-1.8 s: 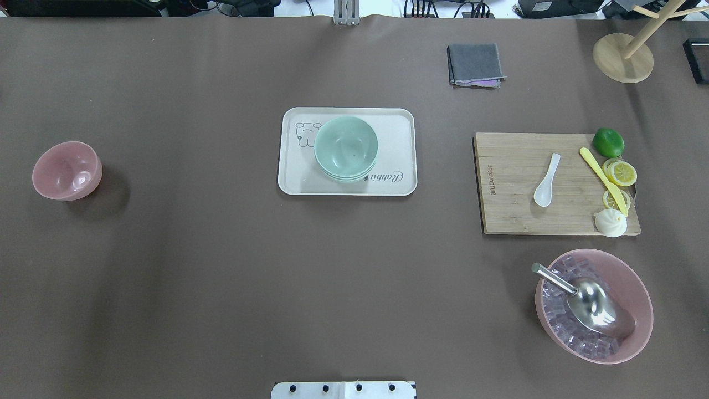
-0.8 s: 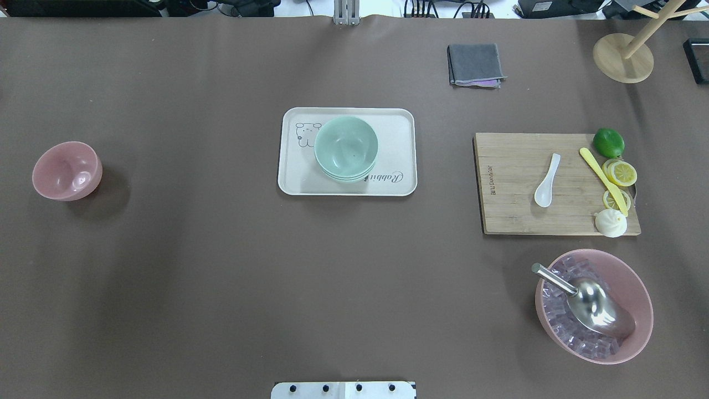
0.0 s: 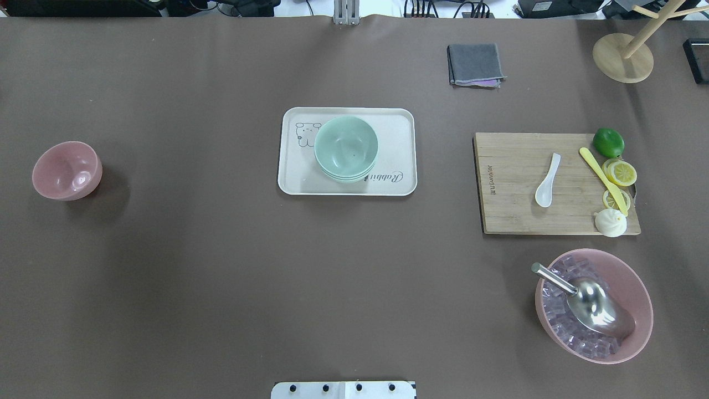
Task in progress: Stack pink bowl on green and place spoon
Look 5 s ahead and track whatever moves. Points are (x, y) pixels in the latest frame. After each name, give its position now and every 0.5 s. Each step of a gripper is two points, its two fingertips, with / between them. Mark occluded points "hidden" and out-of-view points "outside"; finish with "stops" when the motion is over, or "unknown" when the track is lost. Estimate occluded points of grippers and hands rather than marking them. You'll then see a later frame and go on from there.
small pink bowl: (68, 171) (68, 171) (68, 171) (68, 171) (104, 143) (158, 120) (256, 126) (314, 132) (336, 136) (344, 142) (346, 143)
robot's left gripper: outside outside/(11, 147) (23, 160)/(53, 169) (45, 166)/(54, 169) (70, 154)/(71, 154) (130, 121)/(131, 121) (231, 135)/(232, 135) (291, 142)/(292, 141) (311, 146)/(313, 145) (314, 152)/(315, 151) (316, 151)/(317, 150)
robot's right gripper: outside (703, 153)/outside (697, 154)/outside (696, 152)/outside stops

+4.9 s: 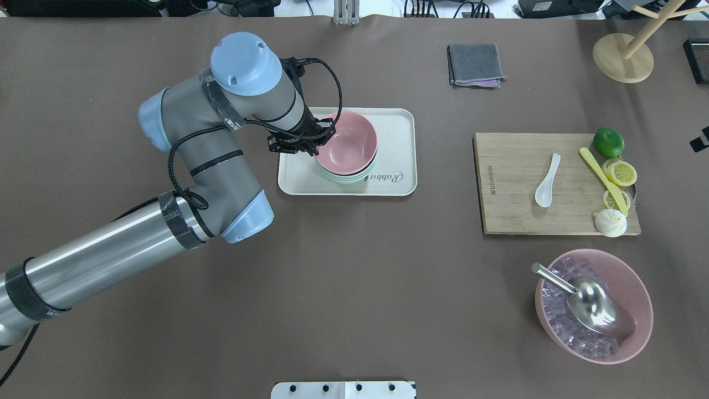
robot's left gripper: (316, 151)/(317, 150) (317, 150)/(318, 149) (319, 148)/(320, 148) (307, 150)/(332, 144) (268, 138)/(308, 129) (136, 110)/(177, 110) outside outside outside outside outside
robot's right gripper: (693, 150)/outside (692, 149)/outside (692, 149)/outside (692, 148)/outside (674, 143)/outside (615, 137)/(657, 135) (572, 138)/(616, 139) (545, 147)/(589, 154) (537, 154)/(572, 168) (535, 163)/(562, 174) (541, 167)/(558, 174)

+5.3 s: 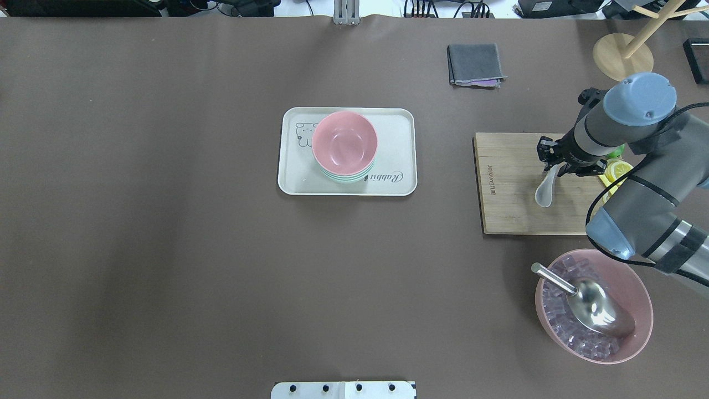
white soup spoon: (547, 185) (539, 182) (497, 155) (423, 132) (370, 142) (346, 148) (347, 159) (358, 154) stops
robot's right gripper: (544, 169)/(557, 175) (541, 166)/(548, 169) (500, 139)/(507, 142) (434, 117)/(441, 121) (373, 117)/(378, 122) (359, 138)/(365, 142) (361, 139)/(367, 144) (352, 127)/(378, 146) (356, 116)/(390, 139) (413, 96)/(451, 114) (508, 76)/(551, 90)

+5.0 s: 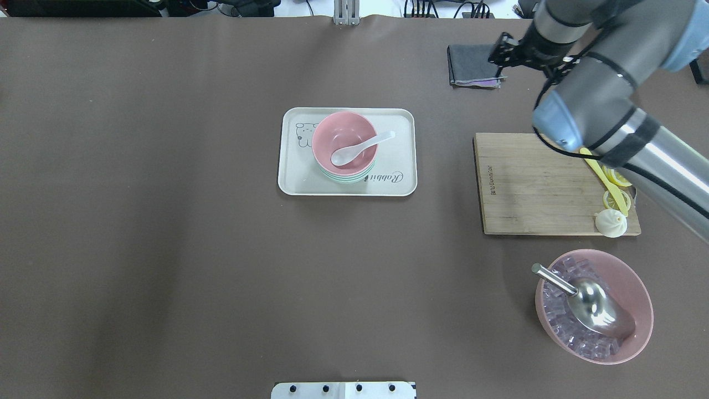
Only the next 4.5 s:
robot's right gripper: (510, 76)/(553, 89) (649, 97)/(696, 104) outside outside outside outside outside outside outside outside

